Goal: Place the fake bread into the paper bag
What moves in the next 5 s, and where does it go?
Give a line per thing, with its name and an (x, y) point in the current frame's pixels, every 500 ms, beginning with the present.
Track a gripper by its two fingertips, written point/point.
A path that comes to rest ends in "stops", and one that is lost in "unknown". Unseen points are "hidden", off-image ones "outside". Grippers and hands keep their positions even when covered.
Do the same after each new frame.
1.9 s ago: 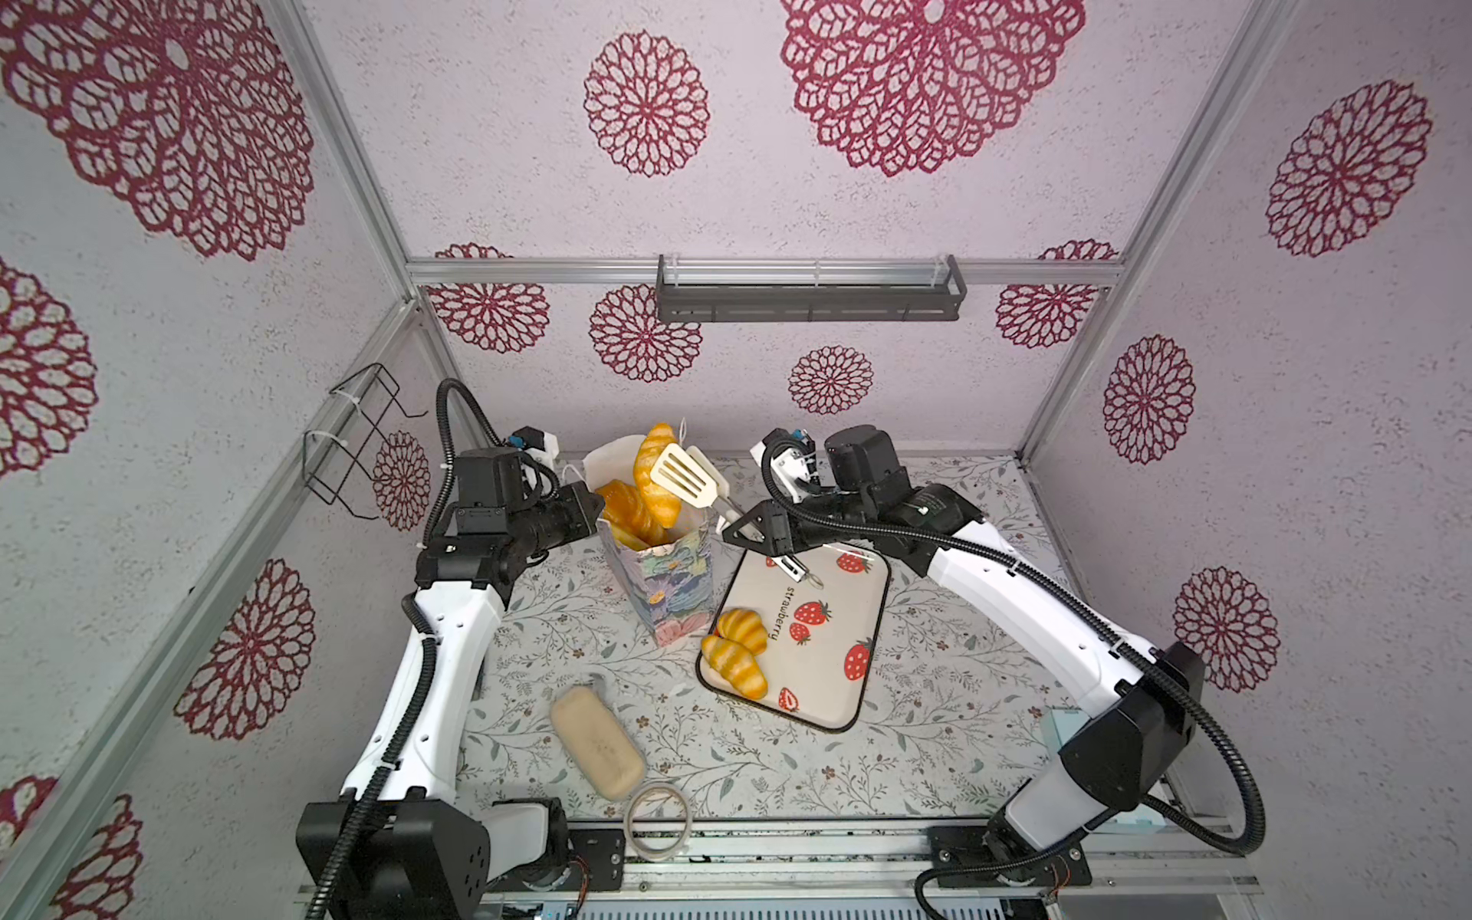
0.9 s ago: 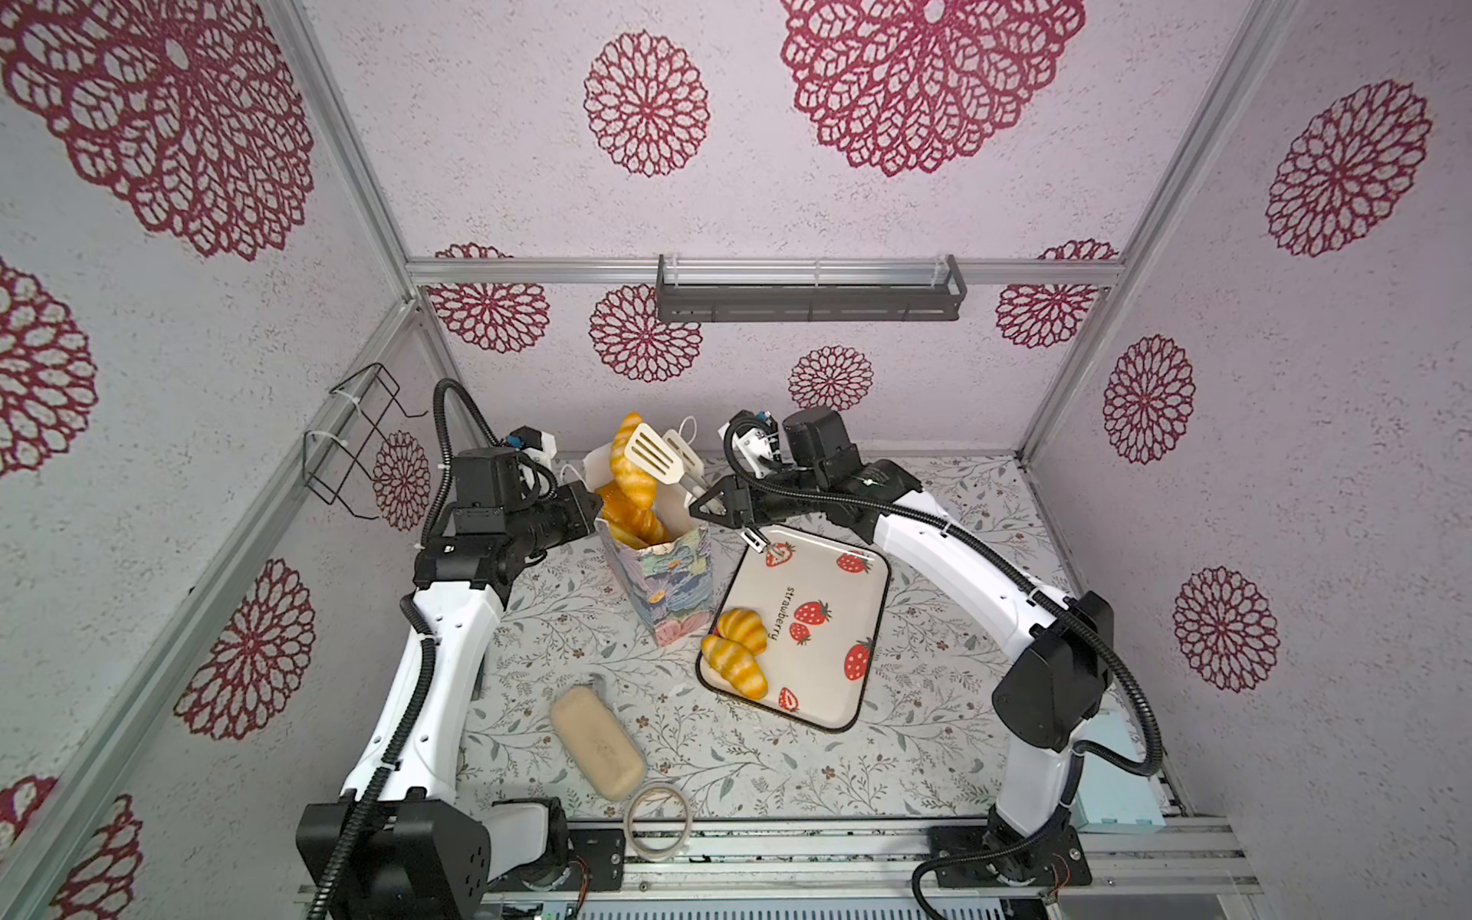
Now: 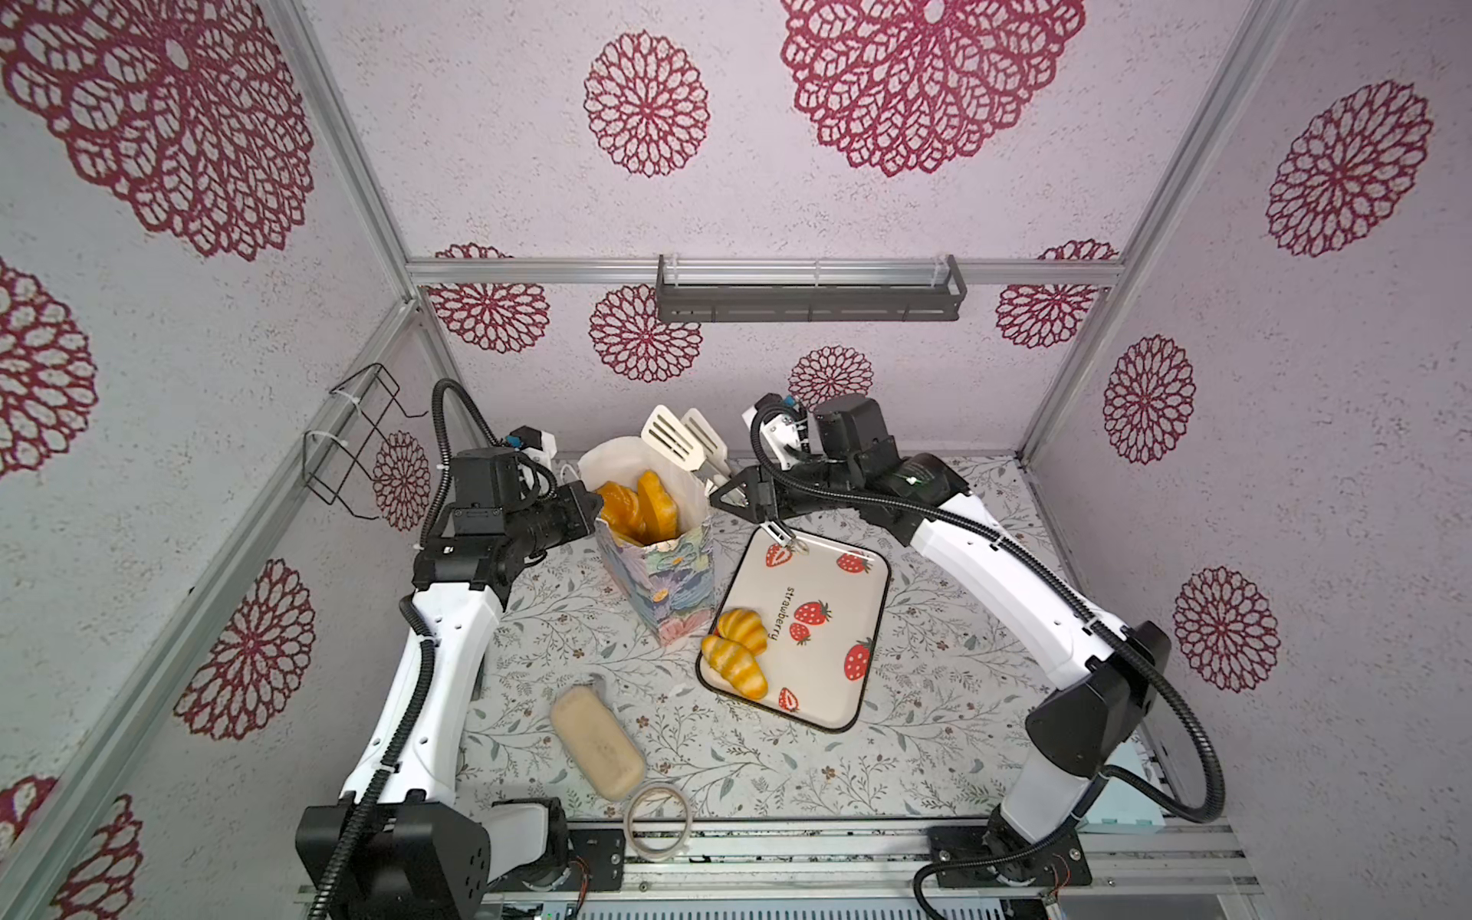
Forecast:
white slotted tongs: (713, 472) (775, 478) (793, 523) (801, 564) (806, 587) (807, 605) (794, 626) (786, 640) (783, 644) (789, 639) (807, 603)
small golden bun: (741, 630) (741, 630) (741, 630) (741, 630) (741, 630) (741, 630) (741, 630) (741, 630) (741, 630) (746, 625) (766, 584)
robot's right gripper: (713, 498)/(733, 496) (766, 508)/(788, 506) (792, 553)/(815, 553) (798, 591)/(822, 591) (803, 617)/(827, 618) (804, 629)/(828, 629) (790, 656)/(816, 652) (782, 664)/(810, 658) (781, 669)/(806, 662) (790, 664)/(812, 657) (808, 628)/(830, 624)

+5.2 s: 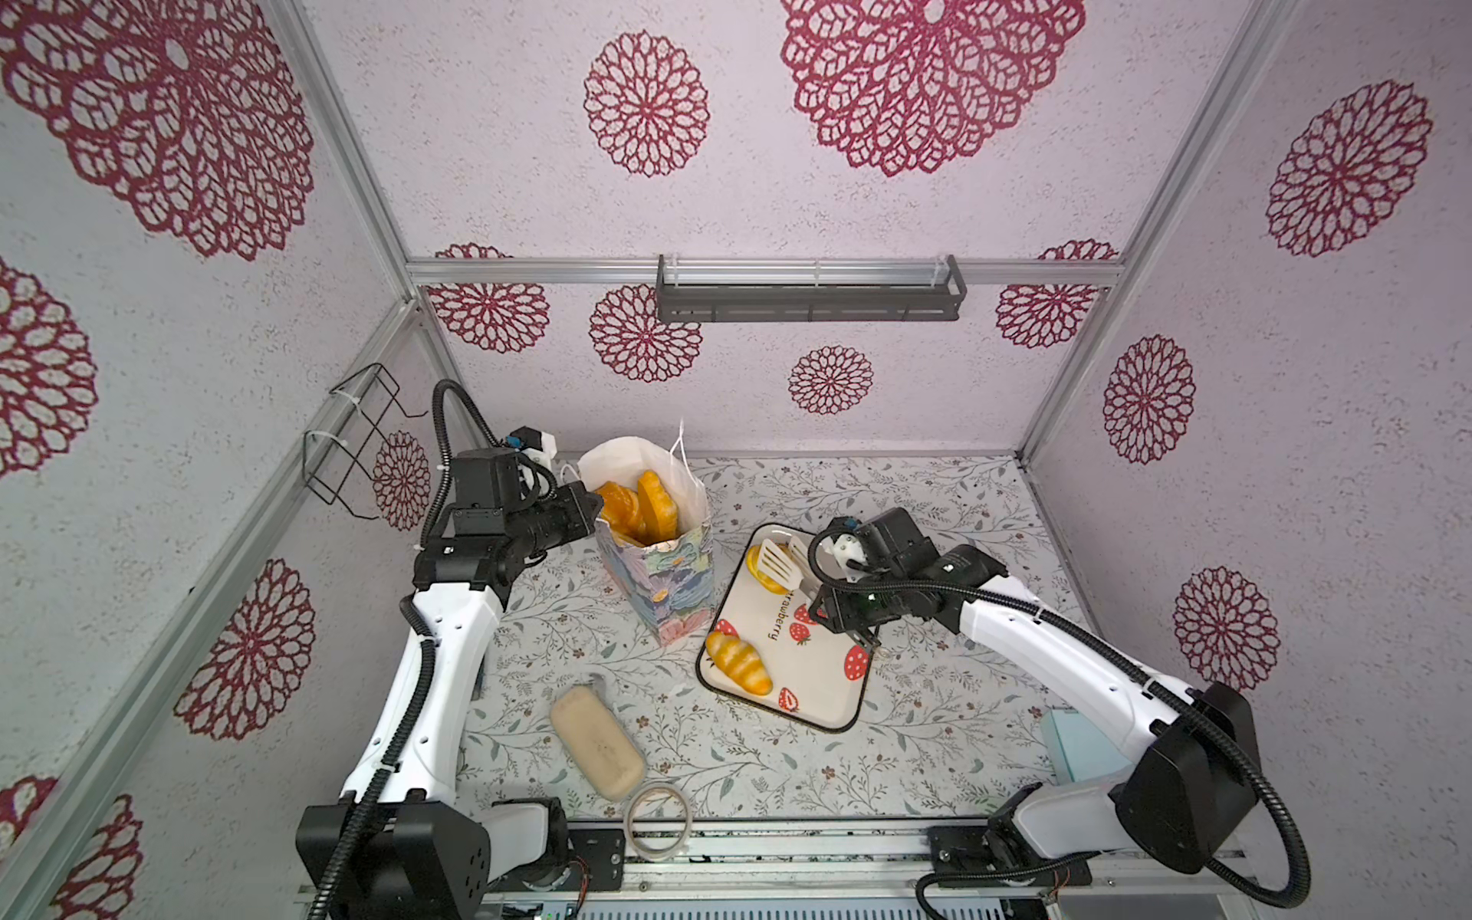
white slotted tongs: (807, 589) (803, 570) (799, 549) (788, 521) (760, 500) (729, 508) (712, 511) (739, 514) (778, 547) (795, 593) (796, 628)
small golden bun: (770, 568) (760, 545) (748, 519) (729, 489) (697, 470) (667, 484) (652, 511) (651, 528) stops
robot's right gripper: (811, 615)/(833, 611) (806, 589)/(826, 585) (799, 578)/(817, 574) (791, 556)/(807, 552) (760, 529)/(776, 524) (725, 537)/(741, 531) (712, 546)/(733, 539) (733, 547)/(755, 539) (781, 574)/(804, 567) (795, 624)/(820, 619) (797, 658)/(822, 652)

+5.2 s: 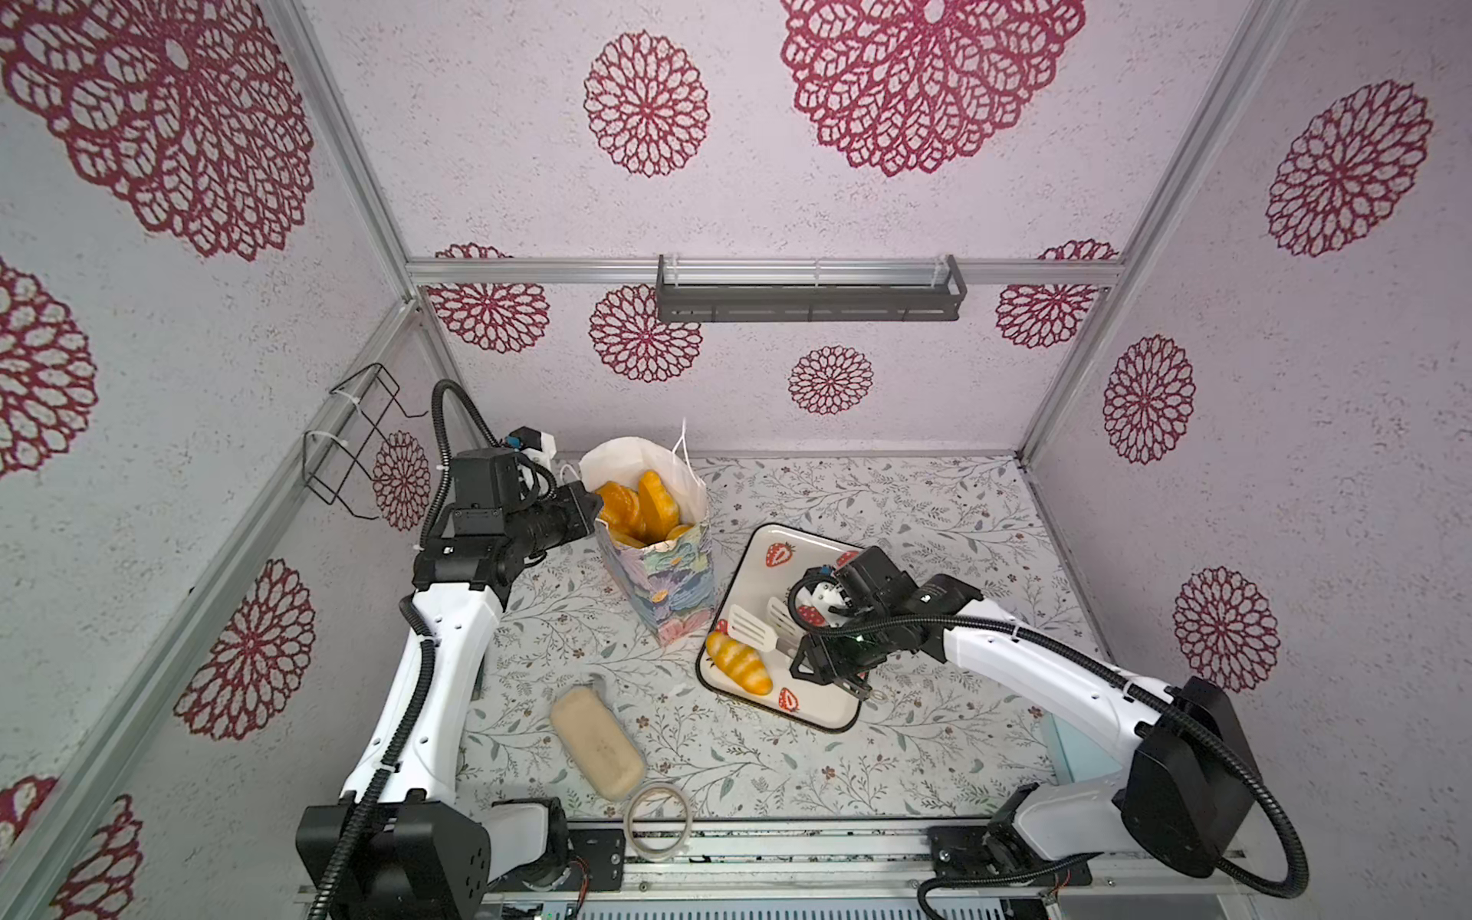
white slotted tongs: (796, 644) (787, 665) (782, 681) (784, 684) (786, 684) (798, 667) (817, 632) (814, 584) (810, 534) (794, 508) (746, 500)
striped bread roll: (738, 662) (738, 662) (738, 662) (740, 659) (742, 656) (757, 637) (780, 598) (780, 543) (773, 492) (752, 465) (695, 460)
robot's right gripper: (793, 674)/(819, 666) (789, 693)/(815, 681) (787, 708)/(813, 692) (785, 711)/(811, 691) (789, 708)/(810, 689) (796, 691)/(816, 674) (818, 655)/(838, 643) (817, 607)/(838, 597) (813, 563)/(835, 554) (794, 543)/(816, 534) (744, 527)/(765, 516)

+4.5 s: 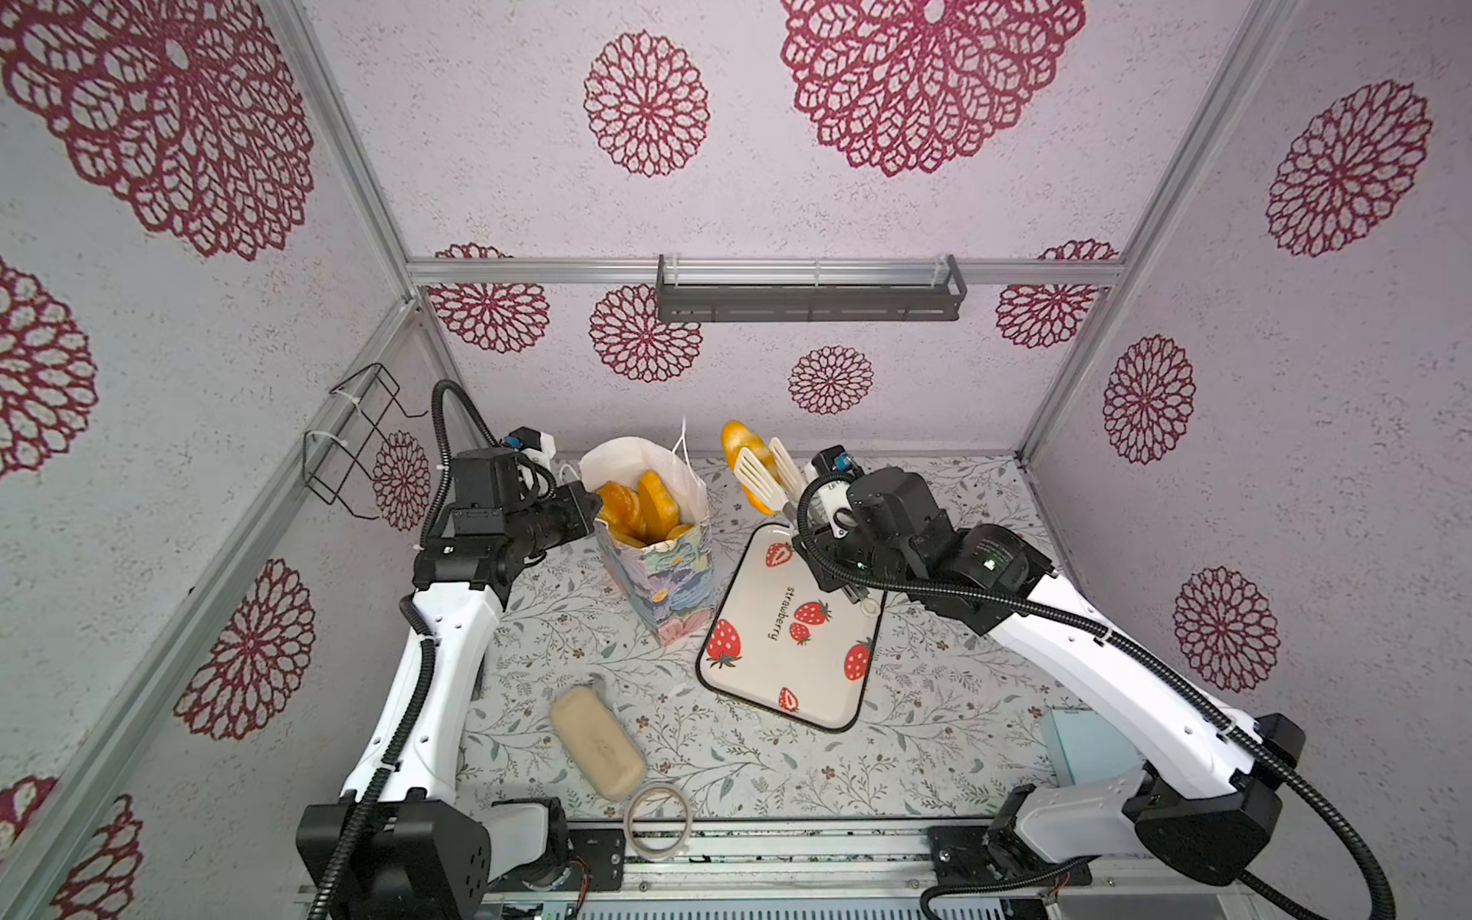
white slotted tongs: (794, 508) (746, 500) (710, 500) (696, 504) (691, 506) (705, 499) (729, 488) (826, 493) (906, 511) (936, 536) (936, 552)
striped bread roll: (752, 465) (695, 460) (658, 465) (647, 475) (644, 496) (642, 514) (638, 525) stops
robot's left gripper: (600, 500)/(600, 500) (600, 500)/(600, 500) (600, 500)/(600, 500) (599, 500)/(600, 500) (599, 500)/(599, 500) (599, 500)/(599, 500) (590, 505)/(612, 495) (558, 518)/(610, 497) (540, 563)/(596, 539) (517, 602)/(572, 568) (507, 585)/(559, 549)
robot's right gripper: (794, 543)/(816, 534) (744, 527)/(765, 516) (712, 534)/(732, 522) (699, 539)/(720, 527) (693, 544)/(718, 530) (693, 544)/(719, 529) (717, 529)/(745, 515) (821, 523)/(850, 515) (890, 540)/(919, 540) (919, 556)/(947, 563) (926, 579)/(952, 587)

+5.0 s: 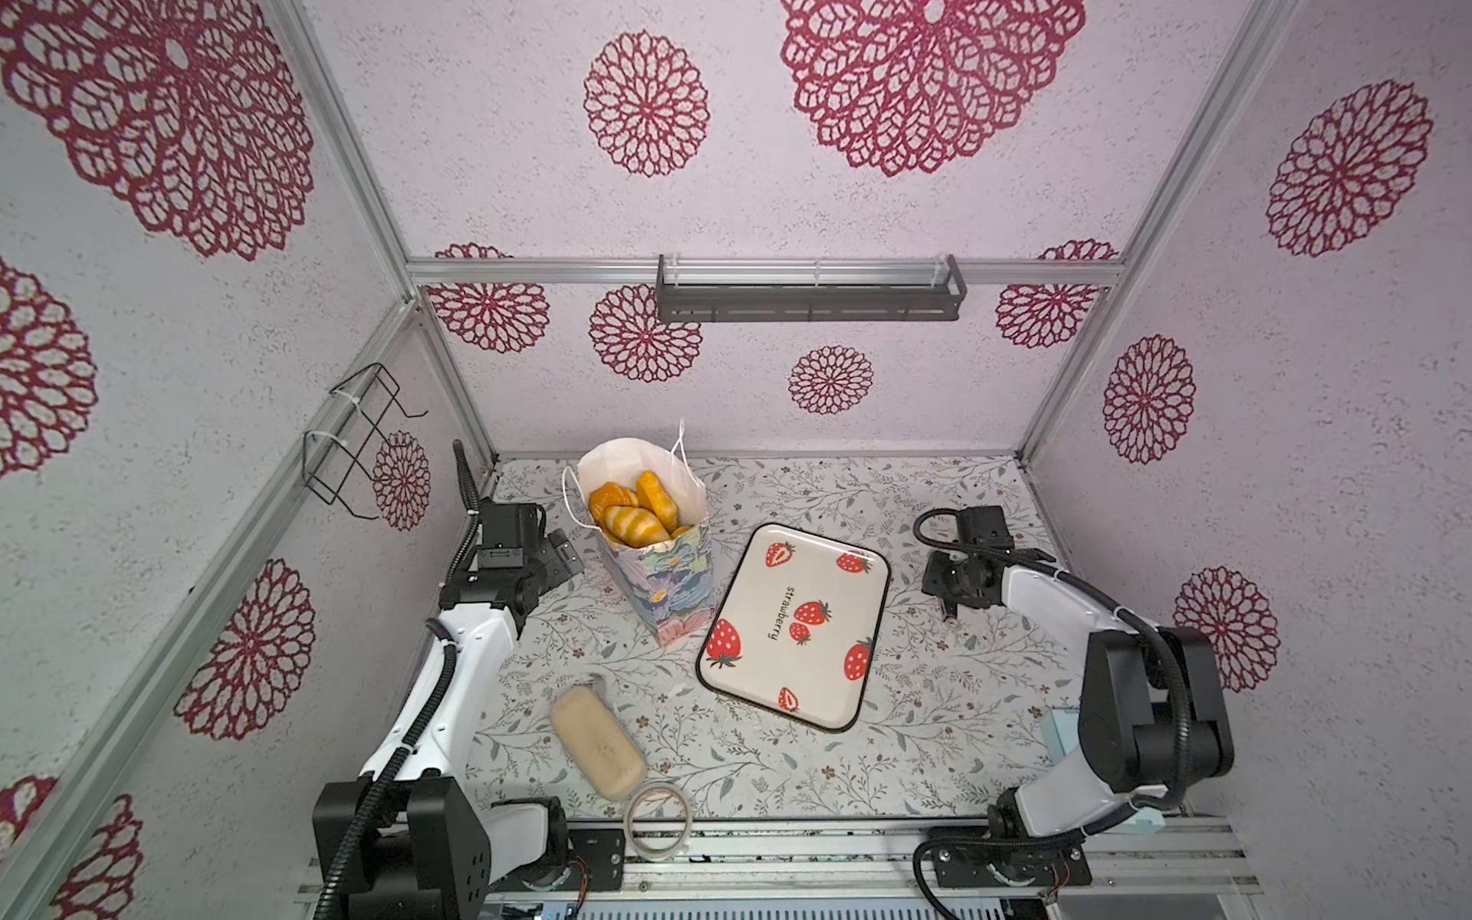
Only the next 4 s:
robot's right gripper: (926, 579)/(952, 587) (920, 581)/(947, 589) (913, 576)/(957, 589) (920, 565)/(974, 582) (951, 577)/(1007, 597) (961, 577)/(1021, 591) stops

